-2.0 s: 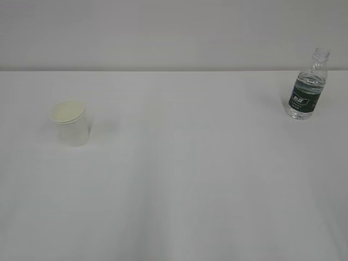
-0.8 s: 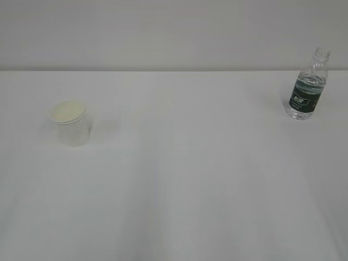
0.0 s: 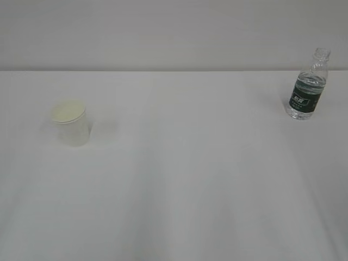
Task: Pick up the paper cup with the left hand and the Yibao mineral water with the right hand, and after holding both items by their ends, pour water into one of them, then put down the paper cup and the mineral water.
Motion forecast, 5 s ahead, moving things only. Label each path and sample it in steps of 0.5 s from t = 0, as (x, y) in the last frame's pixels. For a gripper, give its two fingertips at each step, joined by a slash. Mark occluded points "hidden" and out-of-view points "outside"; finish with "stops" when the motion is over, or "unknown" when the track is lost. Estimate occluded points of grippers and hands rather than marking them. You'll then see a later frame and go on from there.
robot's right gripper: outside outside outside outside outside outside (346, 131)/outside (336, 131)/outside (335, 143)/outside (334, 141)/outside (328, 141)/outside

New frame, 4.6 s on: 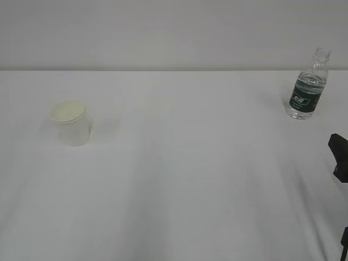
robot's right gripper: (333, 142)/outside (327, 140)/outside (321, 139)/outside (319, 128)/outside (320, 122)/outside (314, 121)/(345, 119) (313, 118)/(343, 116) (313, 117)/(343, 116) (308, 120)/(337, 118) (305, 117)/(333, 115) (304, 106)/(333, 105)

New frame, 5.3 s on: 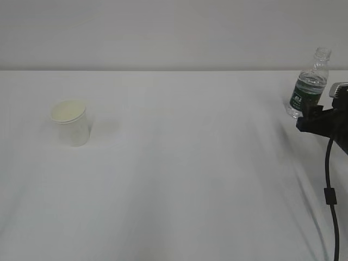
clear water bottle with green label: (307, 89) (307, 89) (307, 89) (307, 89) (307, 89) (307, 89) (307, 89) (307, 89) (304, 86) (302, 85) (301, 85)
robot's right gripper: (304, 104)/(332, 102) (298, 108)/(325, 105) (294, 114)/(321, 112) (293, 114)/(319, 112) (296, 105)/(323, 104) (295, 98)/(321, 97) (295, 104)/(320, 103) (295, 101)/(319, 100) (290, 95)/(315, 93) (286, 97)/(311, 94) (281, 100)/(307, 97)

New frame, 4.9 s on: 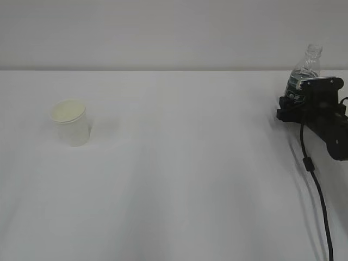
clear water bottle with green label: (301, 85) (301, 84) (301, 84) (301, 84) (301, 84) (300, 83) (299, 83) (298, 82) (297, 77) (299, 67) (308, 60)
robot's right gripper: (281, 102)/(307, 99) (281, 94)/(306, 91) (282, 89)/(307, 86) (281, 91)/(305, 89) (283, 92)/(303, 90) (283, 93)/(303, 91) (282, 94)/(302, 91) (283, 93)/(300, 90) (280, 86)/(297, 83) (281, 76)/(298, 73) (286, 70)/(303, 67)

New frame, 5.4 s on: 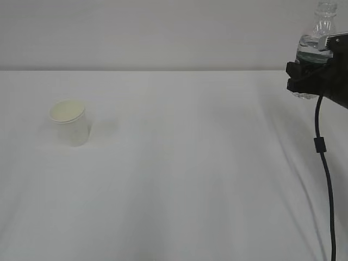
clear water bottle with green label: (314, 55) (318, 48) (313, 47) (308, 46) (311, 38) (310, 37) (309, 39) (308, 40) (306, 41) (304, 43) (304, 43)
robot's left gripper: outside outside outside outside outside outside outside outside outside/(12, 138) outside/(19, 155) outside/(23, 175)
robot's right gripper: (289, 68)/(308, 64) (292, 60)/(311, 54) (282, 59)/(300, 51) (274, 63)/(291, 54) (276, 54)/(293, 44) (273, 55)/(289, 44) (273, 56)/(289, 45) (272, 57)/(288, 46) (270, 61)/(285, 49) (268, 61)/(283, 49) (268, 63)/(282, 50)

